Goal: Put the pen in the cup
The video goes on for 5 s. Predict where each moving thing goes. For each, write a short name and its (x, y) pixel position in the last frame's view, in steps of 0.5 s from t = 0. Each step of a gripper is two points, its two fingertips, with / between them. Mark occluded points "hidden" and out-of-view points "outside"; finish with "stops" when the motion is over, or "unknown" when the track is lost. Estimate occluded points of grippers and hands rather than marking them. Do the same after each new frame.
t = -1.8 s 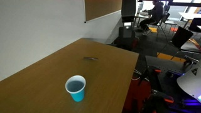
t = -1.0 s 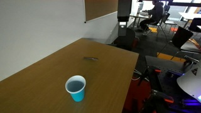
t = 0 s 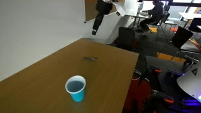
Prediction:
dark pen: (91, 58) (91, 58) (91, 58) (91, 58) (91, 58) (91, 58) (91, 58) (91, 58) (91, 59) (90, 58) (87, 53)
gripper: (96, 27)/(94, 34) (96, 35)/(95, 42) (97, 36)/(96, 42) (96, 42)/(95, 48) (93, 47)/(92, 54) (92, 51)/(91, 58) (92, 53)/(90, 59) (92, 55)/(90, 60) (91, 57)/(90, 60) (90, 58)/(90, 59) (87, 53)/(87, 54)

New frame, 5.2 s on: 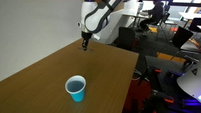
dark pen: (86, 50) (80, 44) (75, 44) (74, 45) (69, 46) (62, 48) (58, 50) (64, 56) (70, 62) (71, 68) (68, 74)
gripper: (85, 49)/(85, 50) (79, 43)/(79, 44) (74, 44)/(75, 44) (74, 46)/(75, 46) (68, 48)/(69, 49) (59, 49)/(61, 50) (56, 50)/(58, 51) (58, 56)/(61, 57) (68, 61)/(71, 61) (71, 71)/(74, 71) (67, 77)/(69, 77)

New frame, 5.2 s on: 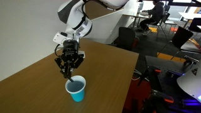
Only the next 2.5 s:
dark pen: (67, 76) (69, 78) (74, 82) (79, 89) (79, 92) (79, 92)
gripper: (66, 78)/(69, 78) (68, 80)/(71, 79) (71, 81)/(73, 80) (66, 80)/(79, 78) (58, 71)/(79, 69) (49, 51)/(71, 52)

